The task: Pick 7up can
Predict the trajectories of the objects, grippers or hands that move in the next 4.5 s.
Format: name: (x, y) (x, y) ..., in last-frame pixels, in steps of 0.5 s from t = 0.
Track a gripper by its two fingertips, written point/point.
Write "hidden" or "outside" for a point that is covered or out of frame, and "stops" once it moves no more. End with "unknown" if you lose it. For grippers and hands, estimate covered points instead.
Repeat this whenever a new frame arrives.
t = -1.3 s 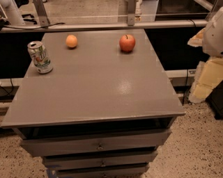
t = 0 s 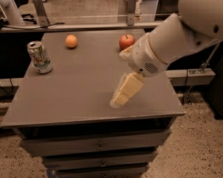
7up can: (40, 57) (40, 57) (40, 57) (40, 57) (40, 57) (40, 57) (40, 57) (36, 57) (36, 57) (37, 51)
robot gripper: (114, 105)/(121, 55) (95, 105)/(104, 58) (76, 104)/(87, 62) (60, 102)/(73, 62) (51, 94)/(63, 57) (41, 86)/(53, 52) (32, 78)/(43, 45) (24, 71)/(35, 47) (23, 67)/(33, 49) (25, 61)/(34, 44)

